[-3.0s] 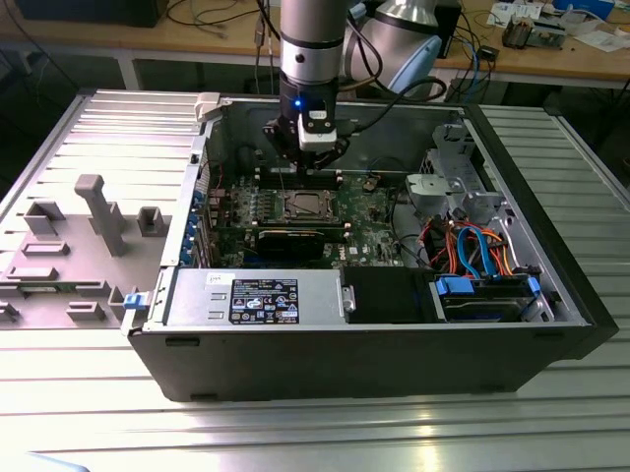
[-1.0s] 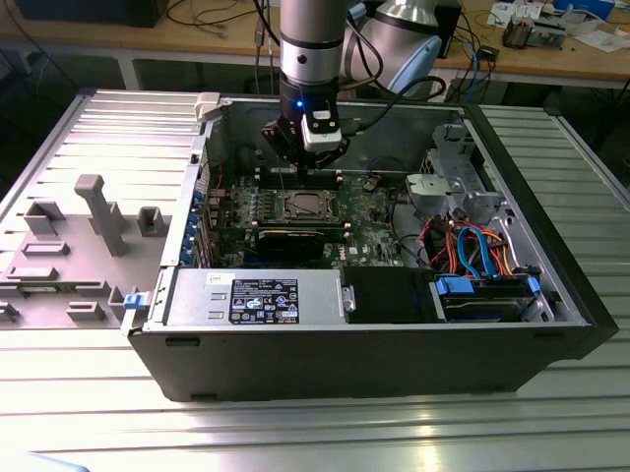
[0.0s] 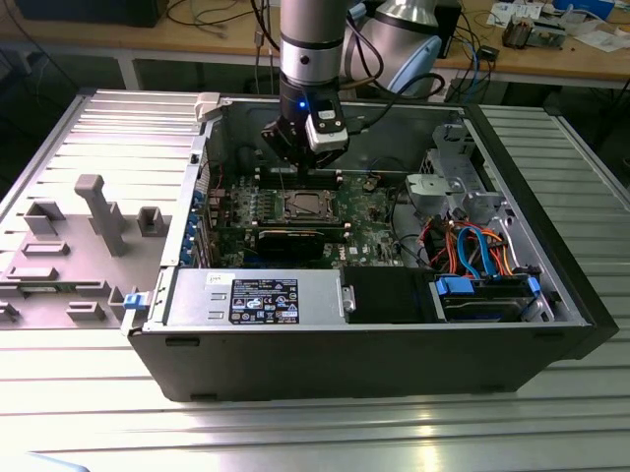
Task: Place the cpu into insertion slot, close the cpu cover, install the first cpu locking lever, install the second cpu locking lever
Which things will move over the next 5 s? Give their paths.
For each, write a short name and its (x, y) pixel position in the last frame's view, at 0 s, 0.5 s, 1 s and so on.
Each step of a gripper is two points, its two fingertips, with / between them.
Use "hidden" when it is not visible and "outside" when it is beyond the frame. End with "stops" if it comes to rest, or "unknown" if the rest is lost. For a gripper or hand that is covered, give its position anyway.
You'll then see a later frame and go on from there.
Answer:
gripper: (303, 184)/(303, 184) (299, 184)/(299, 184) (297, 184)/(297, 184) (298, 184)/(297, 184) (298, 184)/(297, 184) (297, 184)/(297, 184) (296, 183)/(296, 183) (293, 183)/(293, 183) (287, 183)/(287, 183) stops

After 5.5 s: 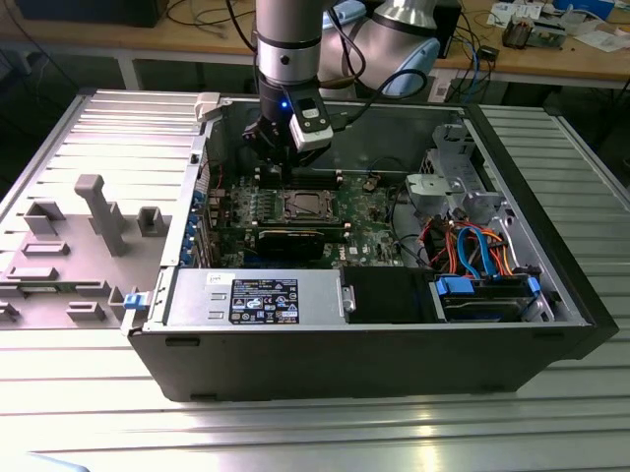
gripper: (287, 183)/(287, 183) (287, 183)/(286, 183) (280, 183)/(280, 183) (275, 182)/(275, 182) (274, 182)/(273, 182) (274, 182)/(273, 182) (274, 182)/(273, 182) (273, 182)/(273, 182) (271, 181)/(270, 181) (271, 178)/(270, 178) (271, 175)/(270, 175)

